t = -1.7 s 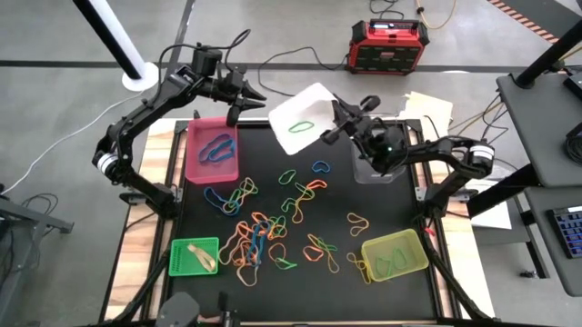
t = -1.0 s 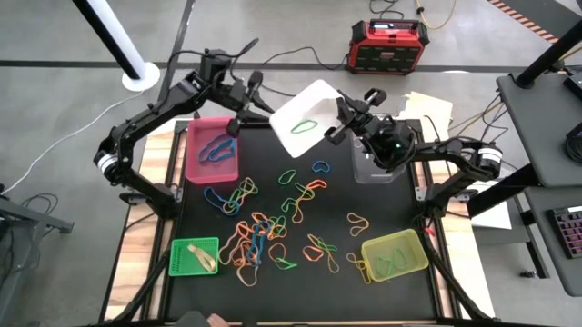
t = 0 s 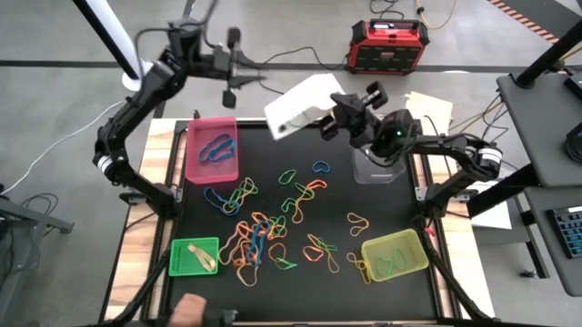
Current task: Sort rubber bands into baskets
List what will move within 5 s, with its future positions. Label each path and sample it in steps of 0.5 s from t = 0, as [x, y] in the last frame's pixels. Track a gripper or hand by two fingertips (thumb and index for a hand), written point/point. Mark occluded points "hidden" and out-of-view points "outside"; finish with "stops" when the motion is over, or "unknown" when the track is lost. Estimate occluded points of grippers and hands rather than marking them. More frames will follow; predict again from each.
white plastic basket: [304, 106] [299, 89] [295, 99] [290, 126] [290, 137] [294, 143] [295, 143] stops
green rubber band: [298, 122] [292, 187] [289, 213] stops
left gripper: [267, 67]/[266, 78] [260, 59]/[258, 69] [257, 55]/[256, 64] [256, 56]/[255, 66] [257, 59]/[255, 67] [257, 60]/[256, 69] [271, 119]/[268, 126] [279, 159]/[274, 164] [283, 171]/[277, 176] stops
right gripper: [330, 94]/[330, 99] [325, 63]/[324, 67] [311, 67]/[310, 72] [303, 99]/[302, 103] [304, 114]/[302, 117] [310, 123]/[303, 122] [322, 121]/[312, 119] [336, 128]/[326, 124] [338, 134]/[329, 128] stops
hand on the left: [204, 314]/[199, 299] [190, 316]/[187, 299] [183, 317]/[181, 300] [185, 318]/[182, 302] [188, 321]/[184, 305] [190, 324]/[186, 309] outside outside outside outside outside

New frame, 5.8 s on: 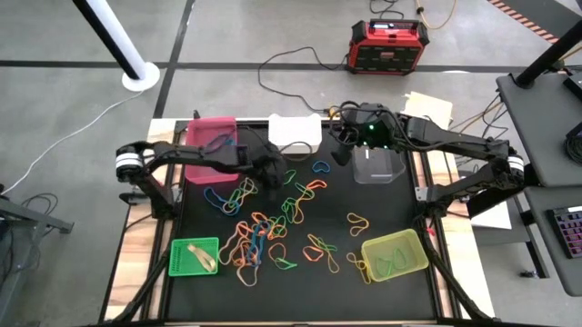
green rubber band: [287, 177] [287, 177] [287, 177] [287, 177] [287, 177] [287, 177] [290, 182] [295, 186] [299, 188] [300, 187] [305, 185]
left gripper: [288, 174]/[281, 181] [291, 176]/[284, 183] [293, 177]/[286, 184] [291, 174]/[284, 182] [288, 177]/[281, 183] [289, 179]/[283, 184] [291, 183]/[288, 187] [295, 185]/[292, 188] [296, 186]/[294, 189] [296, 186]/[294, 188] [299, 179]/[292, 184]
right gripper: [338, 144]/[329, 136] [335, 159]/[327, 151] [333, 169]/[326, 160] [329, 180]/[322, 171] [327, 185]/[320, 176] [326, 186]/[319, 177] [328, 188]/[321, 179] [316, 191]/[312, 182] [306, 192]/[303, 184] [304, 190]/[302, 185] [304, 185]/[302, 181]

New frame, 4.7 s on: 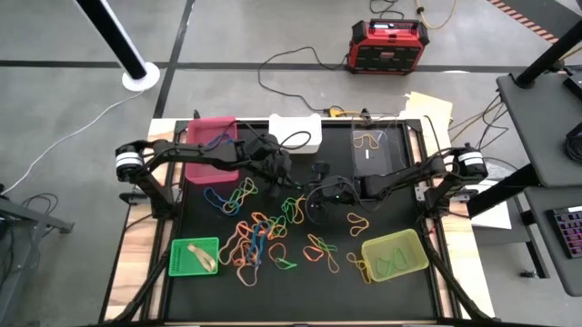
green rubber band: [300, 186] [310, 182] [325, 172] hidden hidden hidden hidden [379, 255] stops
left gripper: [296, 185]/[294, 188] [299, 173]/[292, 180] [295, 167]/[290, 176] [288, 201]/[279, 209] [284, 215]/[275, 223] [286, 215]/[277, 223] [299, 215]/[290, 223] [308, 224]/[299, 231] [313, 230]/[305, 237] [313, 232]/[308, 237] [314, 229]/[312, 231]
right gripper: [303, 189]/[301, 185] [308, 180]/[306, 177] [334, 180]/[332, 176] [366, 233]/[367, 230] [380, 241]/[383, 238] [375, 242]/[382, 235] [360, 236]/[365, 227] [344, 232]/[344, 221] stops

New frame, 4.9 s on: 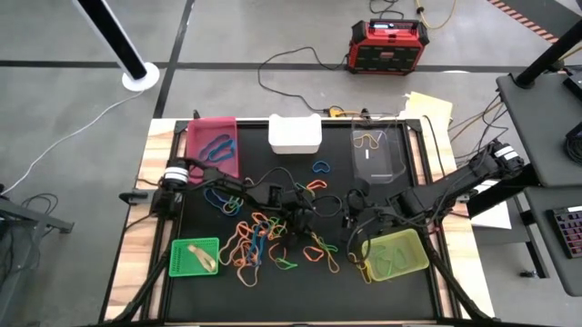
yellow rubber band: [326, 253] [322, 235] [320, 228] [322, 226] [336, 182] [356, 139] [363, 151] [367, 159] hidden [367, 159] [367, 159]
left gripper: [314, 232]/[311, 234] [317, 217]/[315, 220] [319, 213]/[316, 215] [319, 212]/[316, 214] [308, 195]/[302, 203] [292, 199]/[285, 207] [283, 206]/[274, 213] [269, 207]/[261, 213] [263, 210]/[254, 216] [261, 214]/[254, 220] [267, 208]/[261, 212]
right gripper: [343, 233]/[343, 223] [337, 221]/[336, 208] [326, 226]/[327, 214] [324, 223]/[325, 217] [338, 178]/[339, 174] [353, 137]/[355, 133] [360, 140]/[355, 136] [358, 149]/[349, 144] [342, 172]/[336, 164] [338, 181]/[333, 171] [335, 182]/[333, 171]

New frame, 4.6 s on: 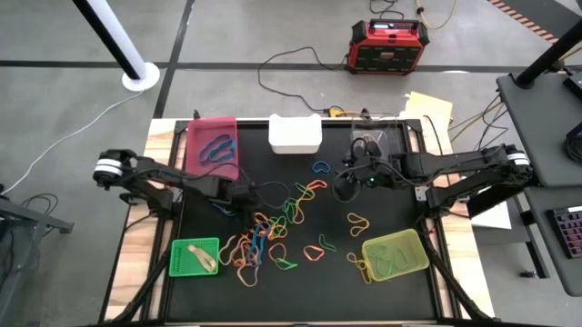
orange rubber band: [261, 221] [267, 215] [273, 208] [287, 199] [298, 197] [300, 196] [302, 190] hidden hidden hidden hidden
left gripper: [261, 215]/[254, 221] [268, 206]/[263, 210] [275, 197]/[272, 200] [290, 187]/[287, 190] [301, 186]/[299, 188] [302, 185]/[300, 189] [293, 182]/[289, 192] [271, 183]/[264, 192] [268, 183]/[262, 192] stops
right gripper: [337, 182]/[333, 172] [335, 182]/[333, 170] [332, 182]/[334, 169] [320, 194]/[320, 180] [306, 206]/[309, 187] [301, 203]/[304, 191] [302, 182]/[302, 178] [300, 131]/[299, 126] [297, 131]/[295, 127] [297, 132]/[292, 128] [306, 154]/[298, 146]

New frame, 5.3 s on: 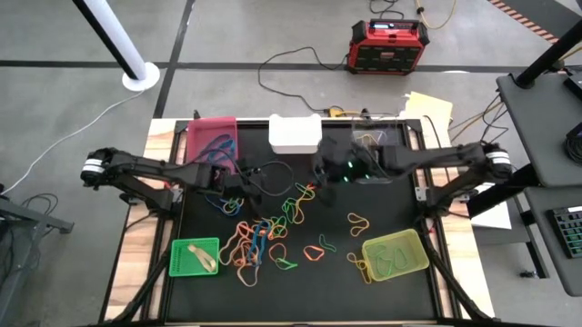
green rubber band: [289, 205] [289, 205] [289, 205] [289, 205] [289, 202] [291, 203] [293, 206] [293, 206] [288, 210] [282, 213] [279, 215]
left gripper: [266, 192]/[259, 201] [278, 198]/[270, 206] [290, 203]/[282, 210] [291, 202]/[286, 207] [290, 195]/[286, 198] [290, 195]/[287, 197] [291, 196]/[288, 199] [291, 196]/[288, 199] [287, 197]/[283, 201] [283, 197]/[278, 204] [281, 197]/[275, 205]
right gripper: [315, 183]/[309, 173] [318, 197]/[315, 186] [320, 208]/[319, 197] [320, 208]/[319, 197] [319, 208]/[318, 197] [310, 208]/[309, 197] [298, 209]/[297, 197] [296, 203]/[296, 200] [324, 207]/[324, 203] [352, 210]/[353, 206] [375, 221]/[377, 218]

